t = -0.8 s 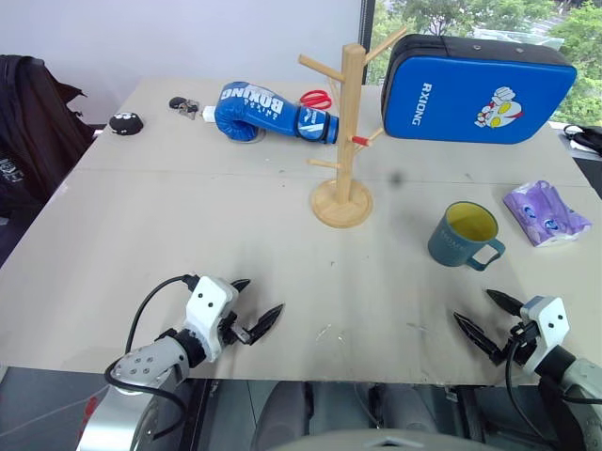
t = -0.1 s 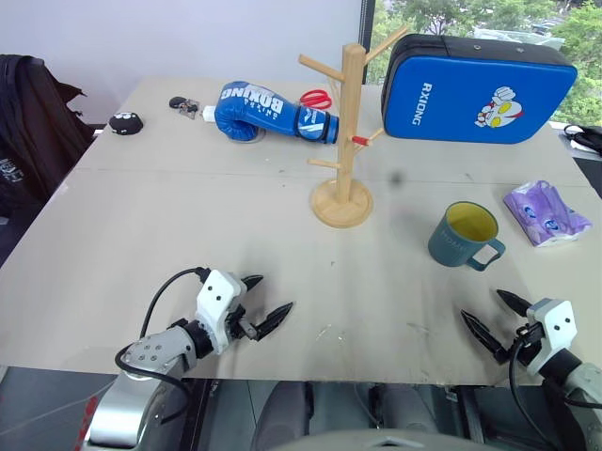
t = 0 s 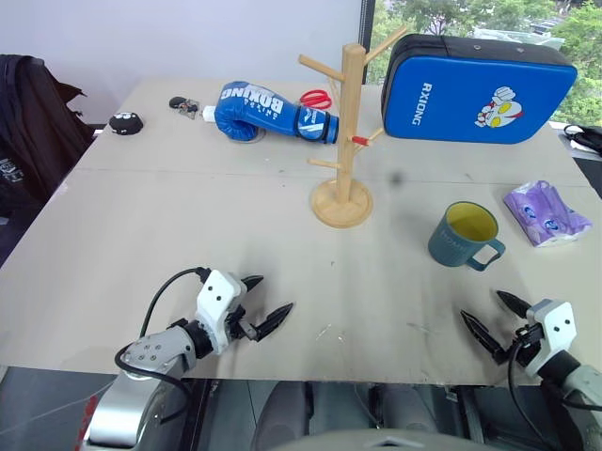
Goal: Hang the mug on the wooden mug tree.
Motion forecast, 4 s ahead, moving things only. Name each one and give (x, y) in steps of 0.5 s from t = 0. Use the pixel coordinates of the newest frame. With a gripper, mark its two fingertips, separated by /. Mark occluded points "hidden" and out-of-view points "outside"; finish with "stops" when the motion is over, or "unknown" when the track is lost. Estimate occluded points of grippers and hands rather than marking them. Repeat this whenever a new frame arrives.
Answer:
teal mug with yellow interior: (465, 235) (465, 235) (463, 232) (461, 237) (433, 228) (387, 195) (351, 174) (347, 176) (362, 177)
left gripper: (264, 276)/(294, 303) (302, 254)/(323, 297) (322, 245)/(339, 296) (322, 243)/(341, 294) (306, 230)/(331, 276) (279, 210)/(312, 248) (258, 193)/(296, 226) (243, 192)/(281, 225) (233, 192)/(272, 225)
right gripper: (460, 310)/(496, 290) (468, 276)/(510, 270) (472, 254)/(505, 251) (479, 247)/(495, 242) (458, 225)/(467, 219) (413, 180)/(420, 173) (379, 151)/(387, 140) (373, 157)/(395, 128) (382, 160)/(413, 121)

